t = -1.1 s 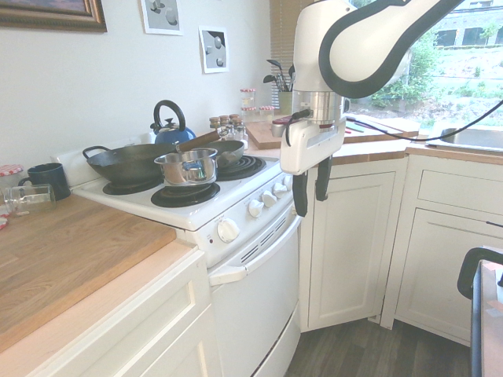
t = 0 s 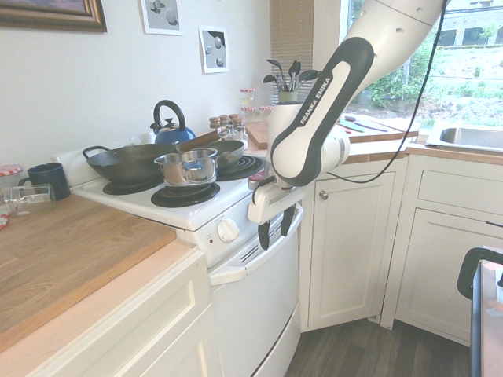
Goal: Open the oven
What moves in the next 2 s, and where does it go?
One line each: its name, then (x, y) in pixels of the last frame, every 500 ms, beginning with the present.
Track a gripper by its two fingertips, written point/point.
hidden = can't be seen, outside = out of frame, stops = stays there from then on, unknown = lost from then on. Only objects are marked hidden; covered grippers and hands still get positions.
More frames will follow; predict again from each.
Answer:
white oven door: (257, 295) (257, 295) (257, 295) (263, 299) (281, 306)
robot gripper: (265, 249)/(284, 235) (251, 258)/(268, 243) (256, 265)/(273, 249) (283, 271)/(298, 255) (321, 275)/(331, 258)

